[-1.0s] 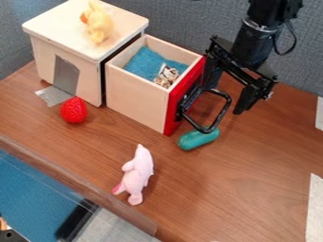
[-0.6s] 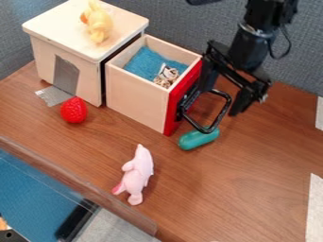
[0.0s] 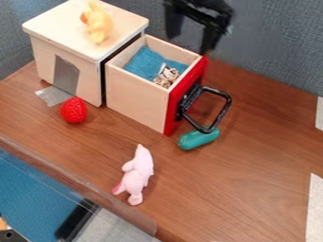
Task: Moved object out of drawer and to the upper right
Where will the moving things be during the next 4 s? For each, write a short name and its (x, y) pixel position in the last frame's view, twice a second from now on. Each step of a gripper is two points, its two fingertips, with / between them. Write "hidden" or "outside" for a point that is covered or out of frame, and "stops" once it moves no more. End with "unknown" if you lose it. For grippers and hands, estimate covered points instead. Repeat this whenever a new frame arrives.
leopard-print plush toy: (166, 79) (166, 79) (166, 79) (164, 81) (170, 89) (192, 112) (215, 135) (228, 170) (236, 197)
black robot gripper: (172, 37)/(203, 54) (150, 43)/(181, 57) (146, 67)/(175, 80) (152, 77)/(173, 85) (164, 86)/(178, 92) (190, 105)/(204, 114) (215, 125)/(230, 135) (230, 158)/(245, 171) (228, 179)/(251, 199)

